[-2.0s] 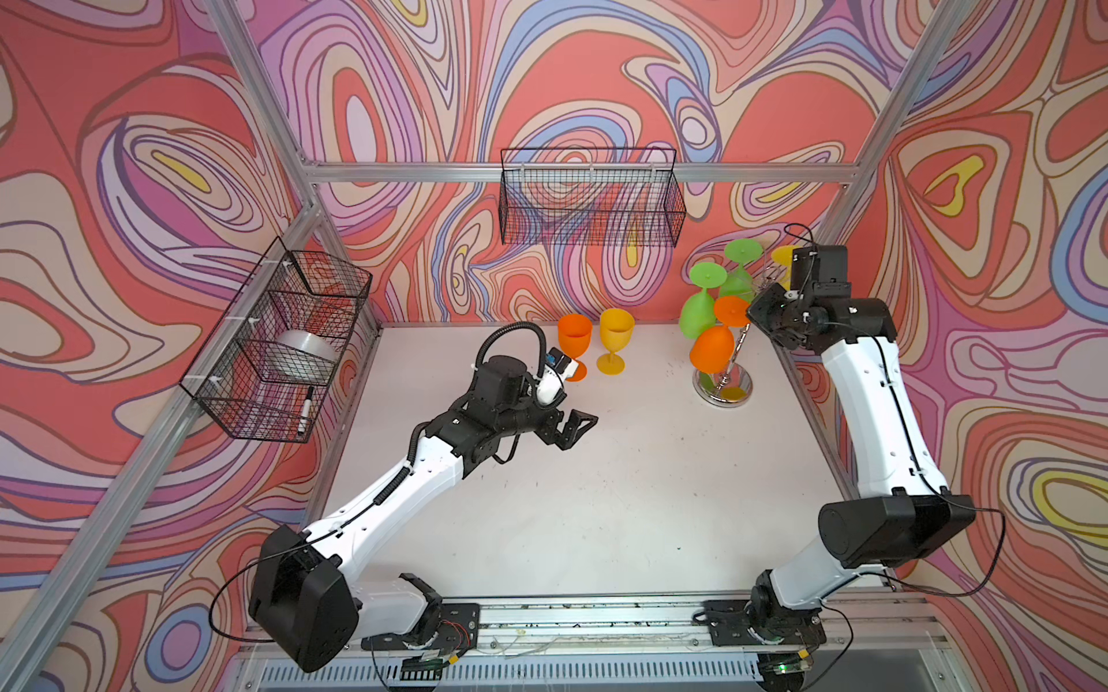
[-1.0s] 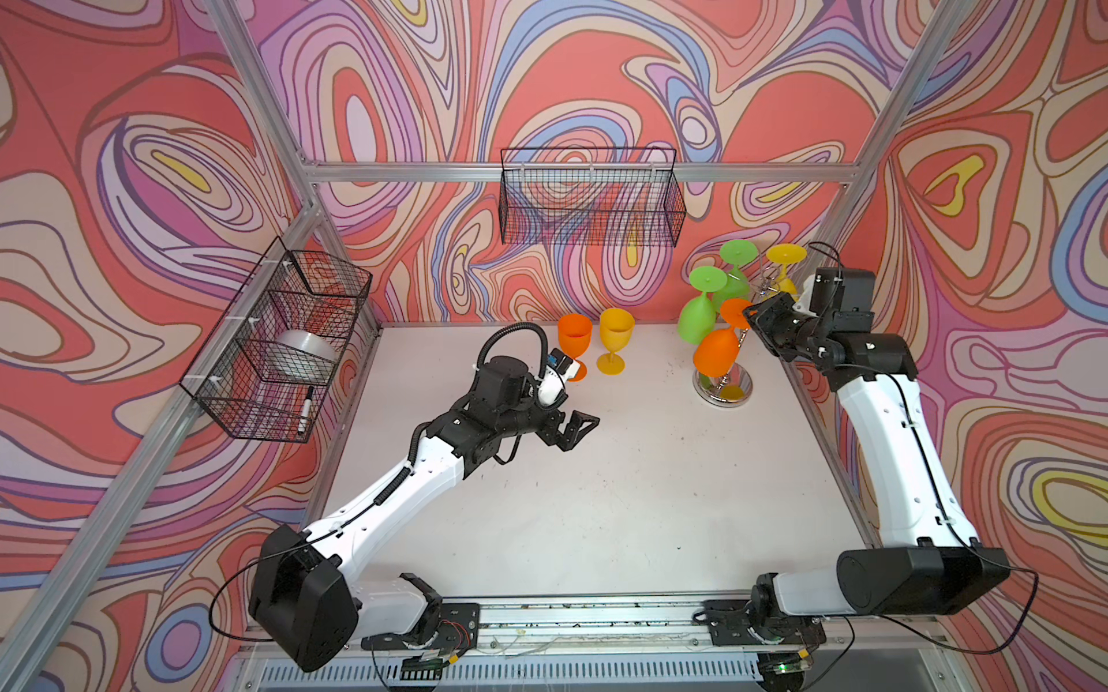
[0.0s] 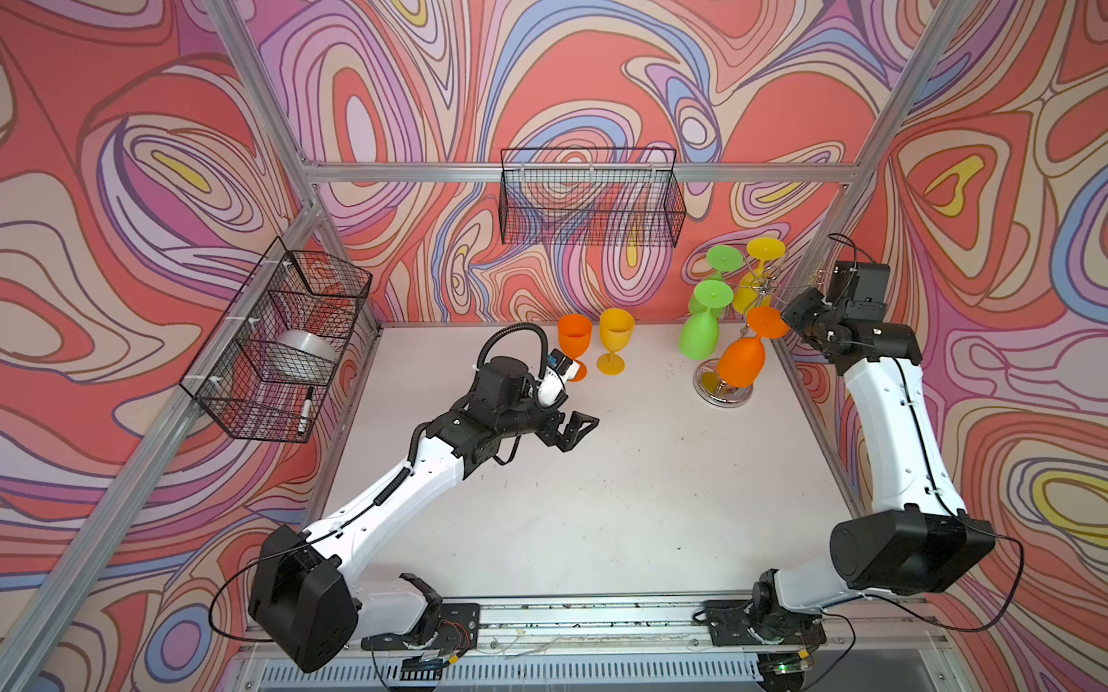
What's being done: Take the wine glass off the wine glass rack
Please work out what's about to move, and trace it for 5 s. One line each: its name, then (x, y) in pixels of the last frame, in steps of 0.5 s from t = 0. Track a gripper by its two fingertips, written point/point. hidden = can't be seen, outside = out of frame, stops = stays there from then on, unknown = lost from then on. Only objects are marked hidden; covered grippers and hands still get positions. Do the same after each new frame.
robot's right gripper: (794, 306)/(807, 318) (799, 308)/(810, 321) (774, 322)/(780, 335) (782, 327)/(785, 341) (776, 321)/(776, 333) (777, 322)/(777, 323) (779, 322)/(779, 322) (777, 324)/(777, 324) (764, 313)/(764, 313) (770, 309)/(770, 309) (785, 310)/(785, 310)

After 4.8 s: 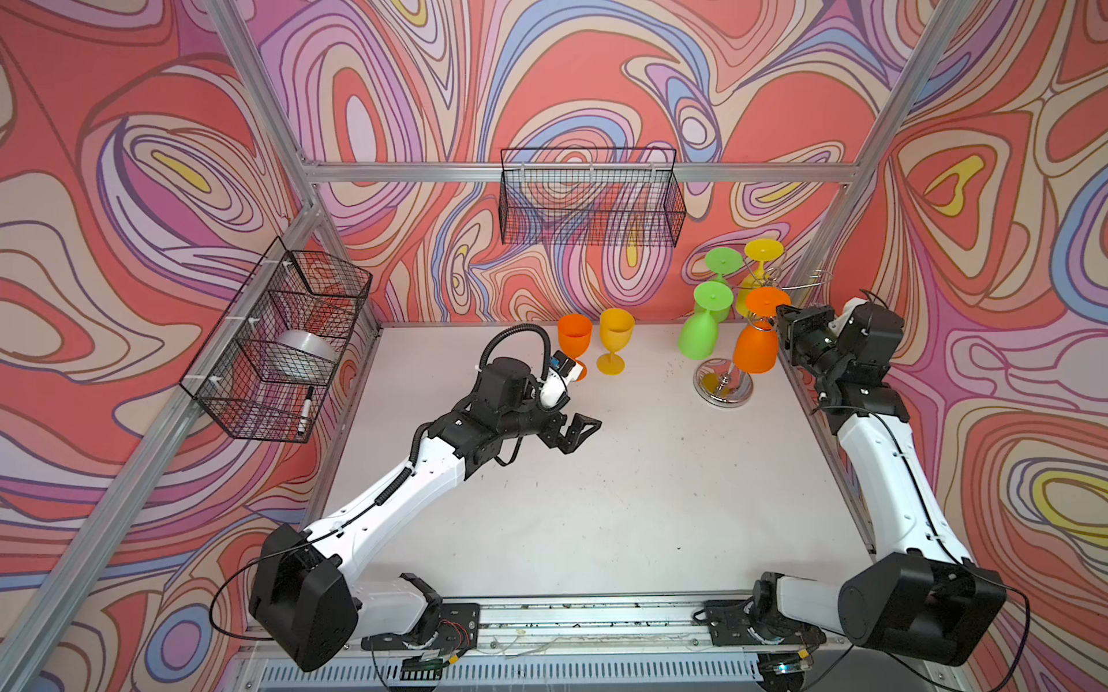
orange wine glass: (760, 334) (759, 345) (759, 356) (758, 367) (675, 379) (608, 382) (589, 370) (581, 356) (573, 348) (565, 344) (564, 348)
robot's left gripper: (568, 397)/(599, 424) (568, 397)/(599, 424) (568, 397)/(599, 425) (568, 397)/(599, 425) (559, 392)/(592, 421) (510, 364)/(551, 379) (489, 367)/(525, 352) (497, 389)/(521, 359) (510, 396)/(527, 369) (521, 398)/(532, 377) (530, 387)/(531, 386)
robot's right gripper: (780, 307)/(780, 307) (797, 312)/(797, 312) (800, 325)/(800, 325) (764, 342)/(764, 342) (651, 378)/(651, 378) (599, 387)/(599, 387) (573, 403)/(573, 403) (559, 398)/(559, 398) (551, 394)/(551, 394) (540, 395)/(540, 395) (538, 397)/(538, 397)

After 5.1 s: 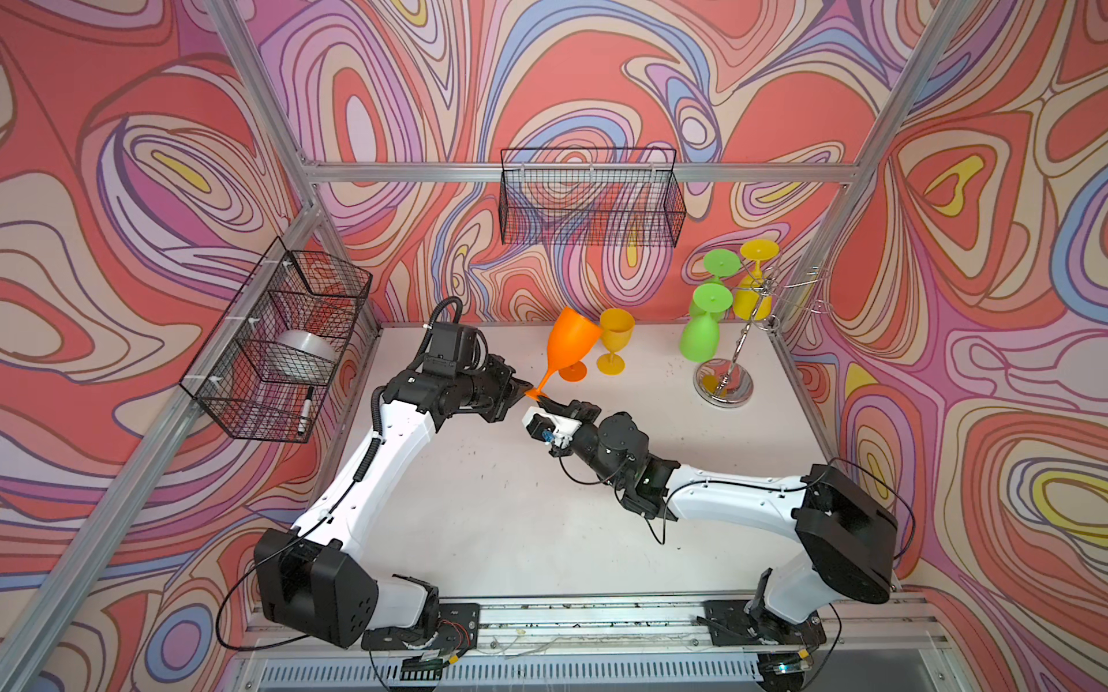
orange wine glass: (564, 349) (549, 360) (549, 364) (550, 370) (548, 375) (541, 372) (535, 370) (525, 360) (519, 363) (528, 365) (537, 362)
robot's left gripper: (530, 389)/(531, 388) (511, 392)/(512, 390) (511, 382)/(512, 381) (512, 387)/(513, 386) (512, 392)/(512, 392) (506, 391)/(506, 391) (500, 391)/(501, 391) (479, 407)/(494, 384) stops
robot's right gripper: (538, 399)/(538, 399) (530, 406)/(546, 382) (559, 384)/(577, 368) (586, 344)/(601, 341) (559, 348)/(569, 346) (547, 358)/(555, 355) (538, 357)/(538, 357) (523, 352)/(523, 352) (514, 356)/(514, 356) (518, 365)/(518, 365) (525, 362)/(525, 362)

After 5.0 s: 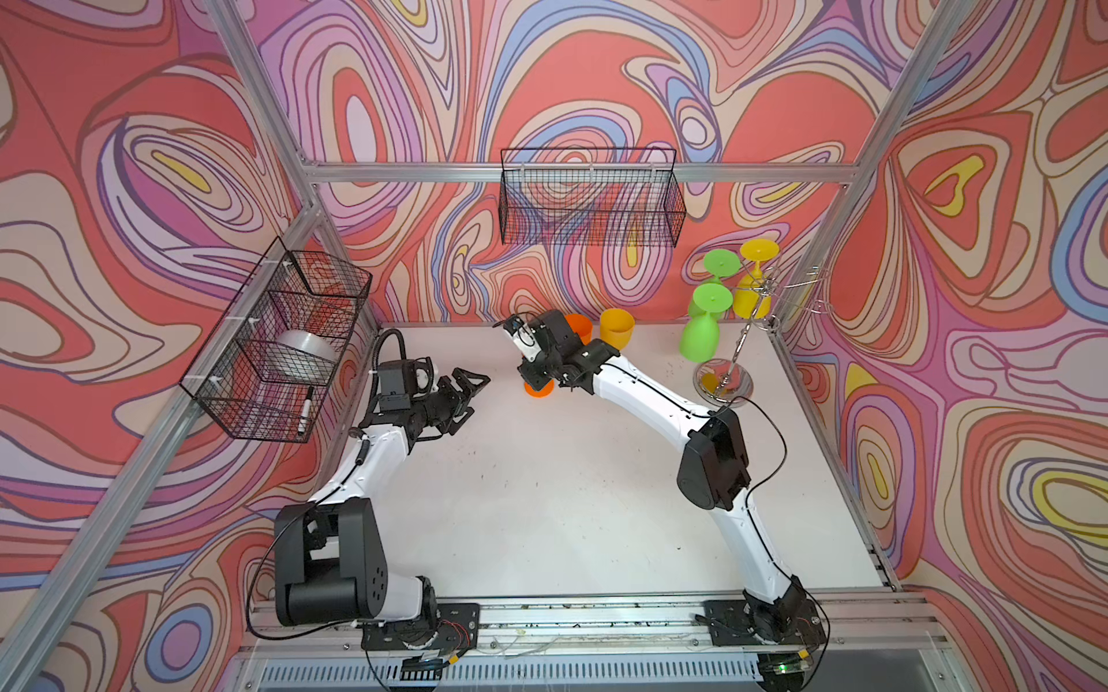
green wine glass: (705, 324) (705, 324) (705, 324) (705, 324) (705, 324) (705, 324) (705, 324) (705, 324) (705, 327) (722, 344) (720, 343)
robot's left gripper: (473, 409)/(488, 380) (475, 409)/(489, 380) (475, 409)/(489, 380) (475, 407)/(489, 378) (480, 397)/(494, 371) (509, 390)/(529, 375) (532, 398)/(555, 392) stops
robot's right gripper: (525, 362)/(525, 362) (524, 355)/(525, 354) (515, 356)/(532, 340) (508, 362)/(529, 339) (575, 340)/(604, 325) (710, 283)/(746, 288) (742, 287)/(774, 297) (721, 299)/(744, 311) (723, 301)/(746, 313) (744, 304)/(770, 318) (754, 300)/(779, 315)

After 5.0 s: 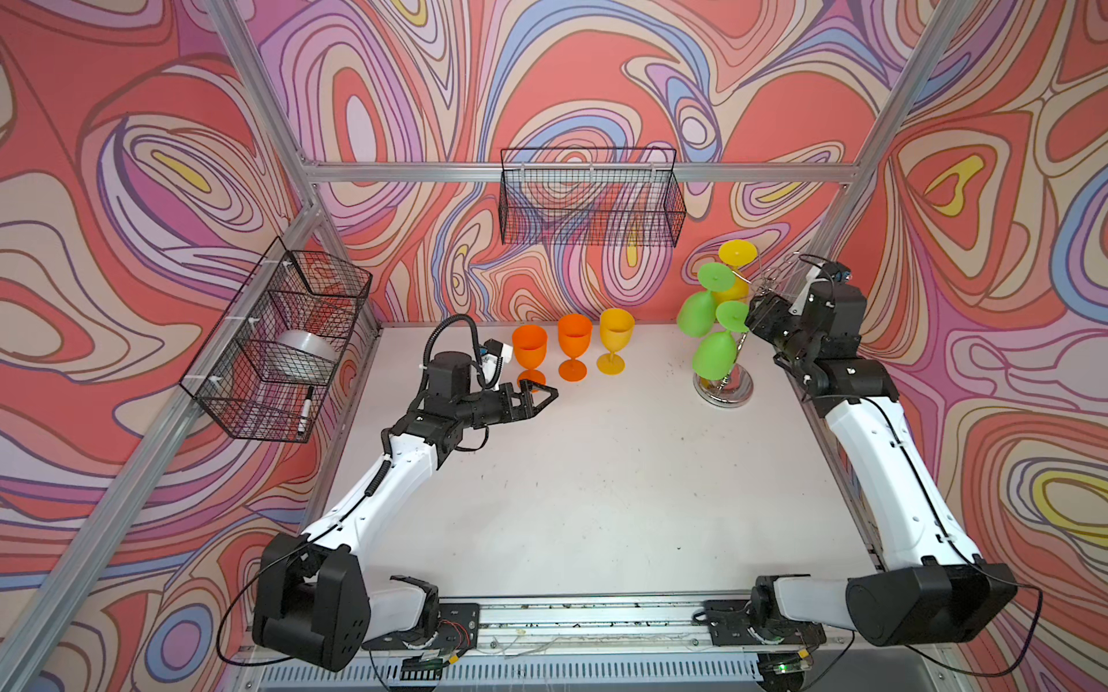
robot's right gripper: (754, 300)/(778, 314) (745, 302)/(765, 318) (729, 318)/(744, 335) (727, 319)/(738, 337) (735, 316)/(744, 335) (738, 317)/(739, 326) (740, 314)/(740, 314) (745, 315)/(745, 315) (745, 315)/(745, 315) (745, 310)/(745, 317) (749, 305)/(749, 315)

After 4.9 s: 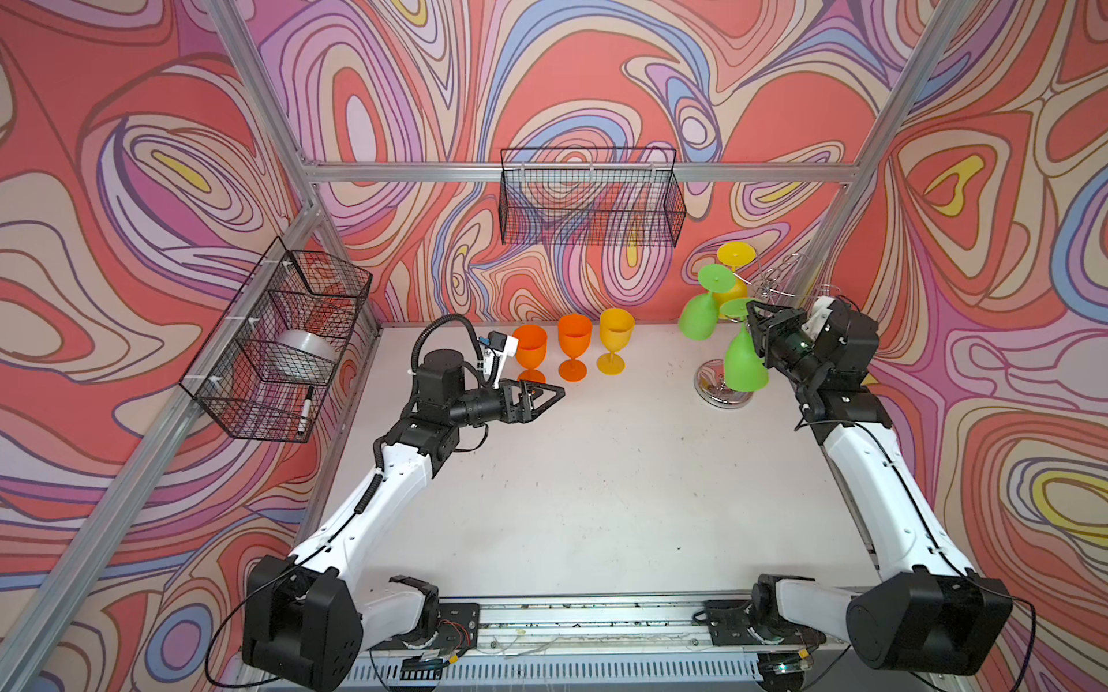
green wine glass: (744, 348) (732, 346) (727, 346) (727, 344) (727, 344) (729, 343) (733, 342) (737, 343) (736, 341) (731, 341) (727, 332)
robot's right gripper: (750, 303)/(750, 313) (747, 307)/(747, 315) (743, 308)/(743, 316) (747, 312)/(747, 322) (734, 326)/(734, 338) (735, 322)/(735, 332) (741, 320)/(741, 325) (748, 319)/(748, 319) (747, 319)/(747, 319) (742, 318)/(742, 318) (735, 311)/(735, 311)

